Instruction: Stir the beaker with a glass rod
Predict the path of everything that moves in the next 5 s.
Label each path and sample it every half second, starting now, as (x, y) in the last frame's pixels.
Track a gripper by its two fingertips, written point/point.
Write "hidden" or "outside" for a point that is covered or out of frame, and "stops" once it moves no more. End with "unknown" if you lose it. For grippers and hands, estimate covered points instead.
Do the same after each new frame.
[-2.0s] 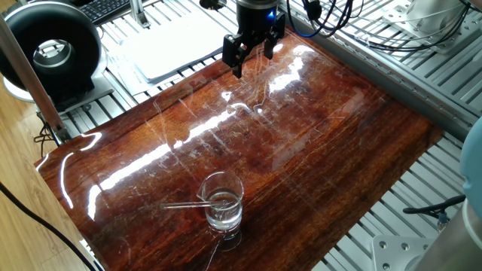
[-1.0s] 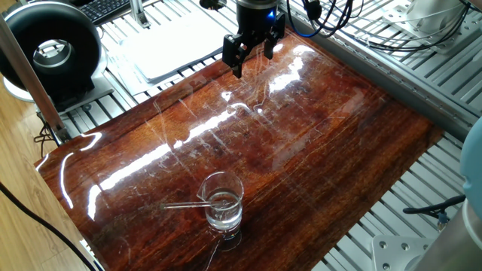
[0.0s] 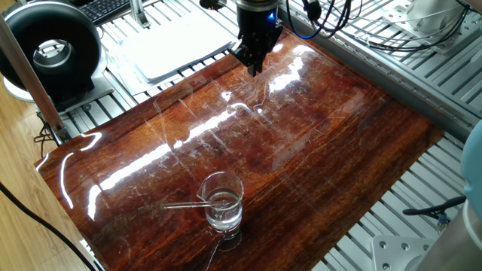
gripper: (254, 71)/(254, 71) (254, 72)/(254, 71) (253, 72)/(254, 71) (252, 72)/(252, 72) (253, 68)/(254, 68) (257, 69)/(257, 69) (259, 71)/(259, 71) (248, 82)/(248, 82) (240, 92)/(240, 92) (240, 91)/(240, 91) (244, 88)/(245, 88)

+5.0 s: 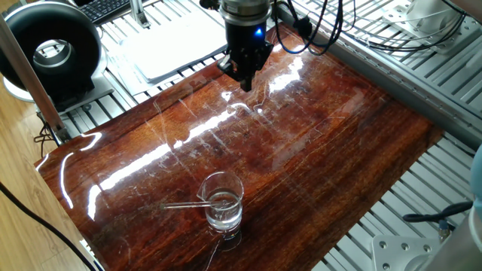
gripper: (245, 88)/(246, 88) (247, 88)/(247, 88) (244, 100)/(244, 99) (234, 117)/(234, 117) (238, 110)/(239, 110) (234, 109)/(234, 108) (235, 120)/(235, 119) (222, 118)/(223, 118) (210, 121)/(210, 120) (204, 131)/(204, 130) (225, 119)/(225, 118)

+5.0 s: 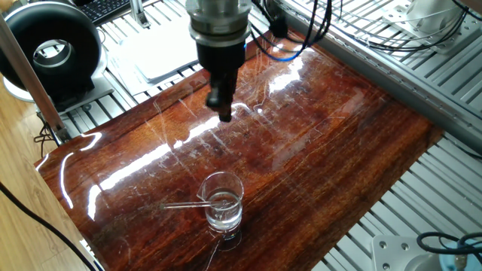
gripper: (223, 120)/(224, 119) (230, 108)/(230, 108) (229, 103)/(229, 102) (238, 119)/(223, 100) (231, 135)/(217, 121) (220, 127)/(220, 127) (216, 125)/(216, 125) (216, 126)/(215, 126) (217, 140)/(216, 140) (213, 151)/(213, 151) (208, 156)/(208, 156)

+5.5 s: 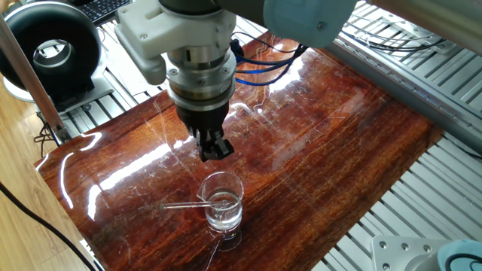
gripper: (207, 156)/(207, 156) (207, 150)/(207, 149) (207, 156)/(203, 152) (206, 169)/(198, 161) (198, 180)/(190, 172) (195, 191)/(183, 181) (198, 200)/(185, 190) (197, 205)/(182, 195) (195, 208)/(181, 198) stops

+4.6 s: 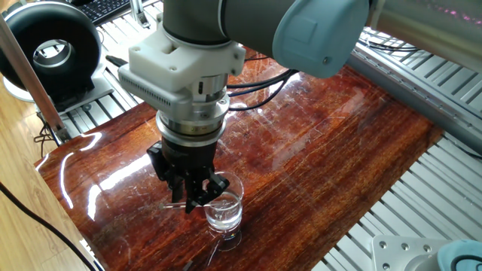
glass stirring rod: (195, 205) (194, 204) (193, 203) (191, 202) (191, 198) (192, 198) (192, 196) (191, 192) (186, 187) (177, 183) (170, 178)
glass beaker with liquid: (222, 201) (222, 201) (222, 201) (222, 201) (212, 190) stops
gripper: (193, 209)/(179, 200) (192, 209)/(178, 201) (191, 209)/(179, 201) (189, 209)/(179, 203) (184, 205)/(182, 204) (184, 204)/(183, 204) (184, 201)/(184, 201) (183, 192)/(182, 192) (179, 189)/(179, 189) (167, 183)/(167, 182) (160, 175)/(159, 175)

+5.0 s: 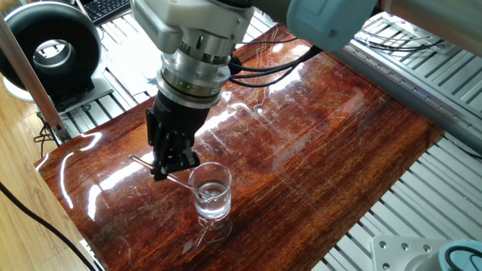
glass stirring rod: (170, 178) (171, 176) (169, 176) (173, 174) (177, 172) (180, 170) (183, 168) (185, 166) (185, 165) (182, 159) (182, 154)
gripper: (160, 176)/(160, 175) (160, 173)/(160, 173) (159, 173)/(159, 172) (160, 173)/(159, 172) (166, 171)/(166, 171) (170, 168)/(170, 167) (173, 165)/(172, 165) (173, 163)/(173, 162) (172, 162)/(172, 161) (169, 154)/(169, 154) (171, 145)/(171, 145)

